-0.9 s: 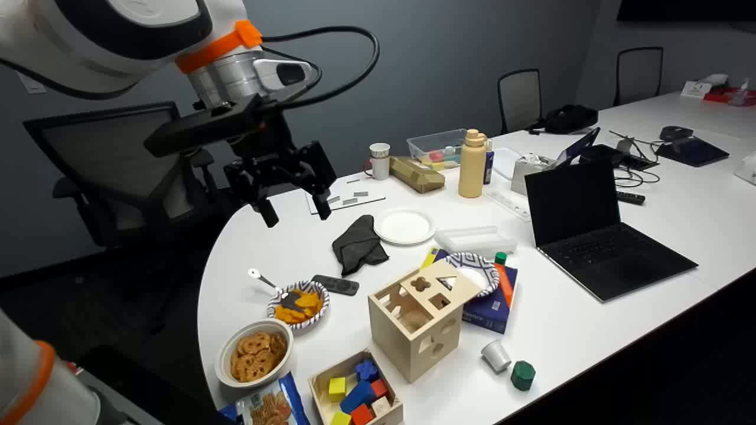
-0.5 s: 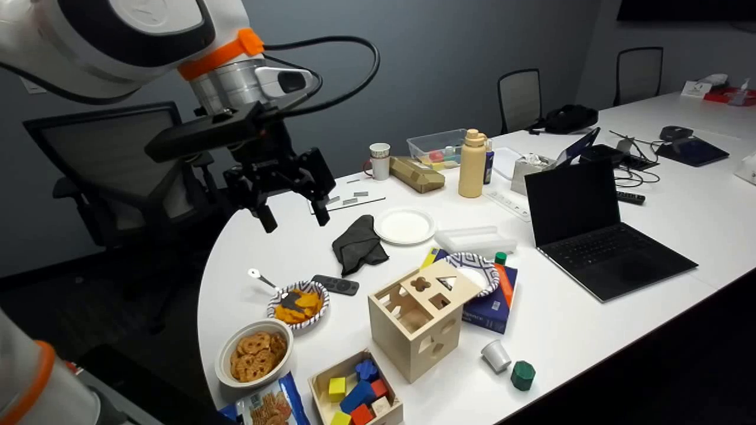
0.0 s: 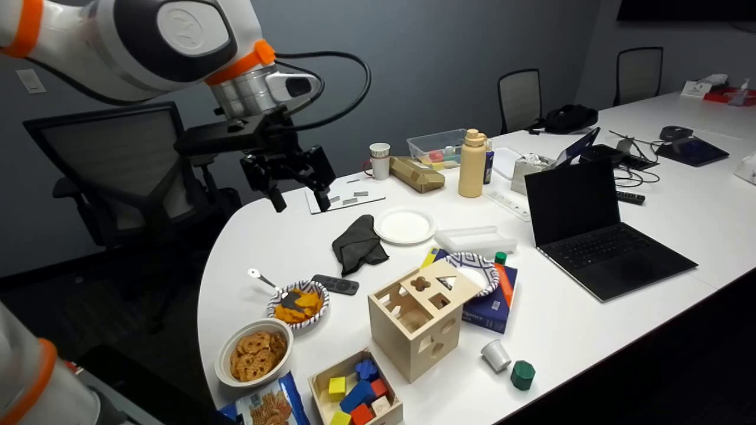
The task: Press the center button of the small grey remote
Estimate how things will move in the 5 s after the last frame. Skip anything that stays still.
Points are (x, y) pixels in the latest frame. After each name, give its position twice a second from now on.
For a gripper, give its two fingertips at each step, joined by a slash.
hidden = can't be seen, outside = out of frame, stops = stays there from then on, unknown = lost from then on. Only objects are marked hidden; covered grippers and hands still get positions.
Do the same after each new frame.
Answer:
gripper: (326, 209)/(285, 211) (327, 205)/(297, 200) (348, 242)/(330, 232) (344, 253)/(341, 250) (339, 260)/(339, 260) (336, 271)/(336, 271) (338, 279)/(338, 279) (341, 285)/(341, 284) (345, 284)/(345, 283) stops

